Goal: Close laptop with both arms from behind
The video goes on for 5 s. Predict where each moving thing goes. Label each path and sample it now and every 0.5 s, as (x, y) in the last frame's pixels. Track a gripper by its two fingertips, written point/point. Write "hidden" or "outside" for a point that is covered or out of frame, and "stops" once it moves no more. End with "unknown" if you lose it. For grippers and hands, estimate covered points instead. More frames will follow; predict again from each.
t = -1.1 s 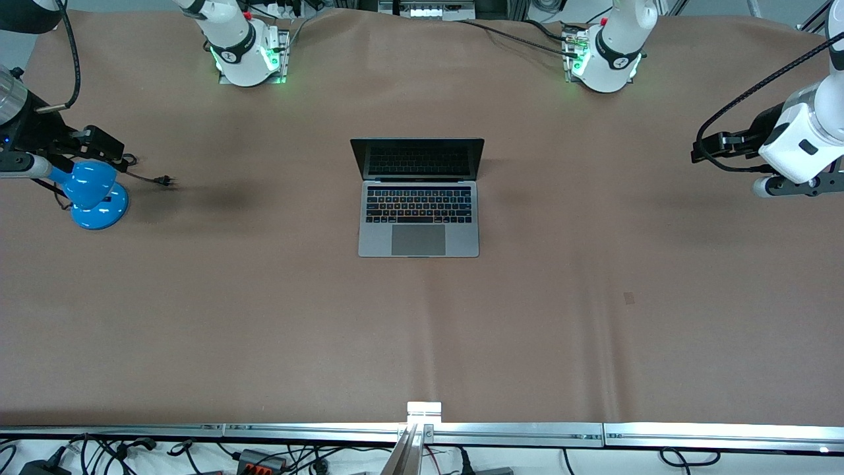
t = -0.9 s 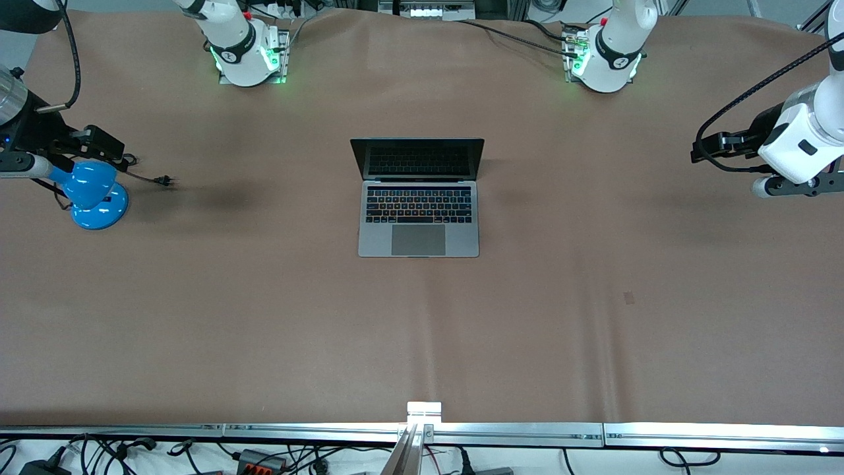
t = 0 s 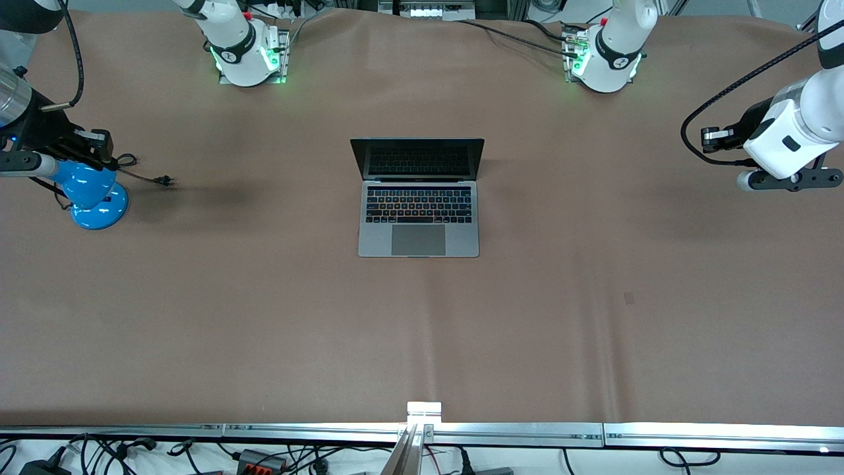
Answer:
silver laptop: (418, 198) (418, 198) (418, 198) (418, 198) (418, 199) (418, 208) (418, 217) stops
robot's left gripper: (705, 148)/(706, 148) (665, 131)/(666, 131) (553, 132)/(554, 132) (491, 122)/(491, 122) (478, 133)/(478, 133) (471, 150)/(471, 150) (470, 181)/(470, 181) (469, 209)/(469, 209) (461, 216)/(461, 216) (489, 211)/(491, 211) (623, 190)/(650, 185)
robot's right gripper: (102, 167)/(115, 167) (135, 160)/(135, 160) (268, 146)/(269, 146) (355, 115)/(355, 114) (377, 126)/(377, 126) (372, 155)/(373, 155) (364, 192)/(364, 192) (367, 222)/(367, 222) (367, 229)/(368, 229) (368, 229)/(369, 229) (330, 238)/(330, 238)

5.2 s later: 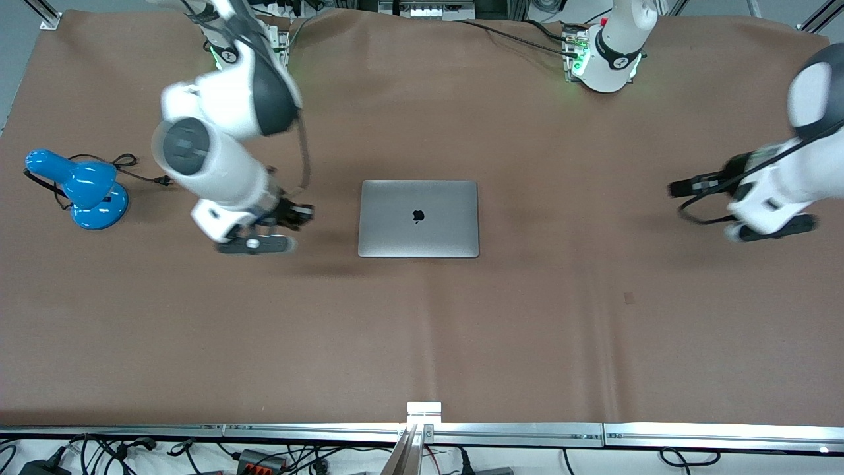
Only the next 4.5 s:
robot's left gripper: (672, 190)/(712, 183) (719, 165)/(768, 159) (703, 167)/(752, 161) (702, 172)/(751, 167) (710, 167)/(761, 163) stops
robot's right gripper: (294, 226)/(294, 226) (202, 224)/(220, 223) (119, 234)/(168, 237) (59, 234)/(110, 235) (66, 215)/(116, 216) (70, 188)/(120, 188) (68, 180)/(118, 180) stops

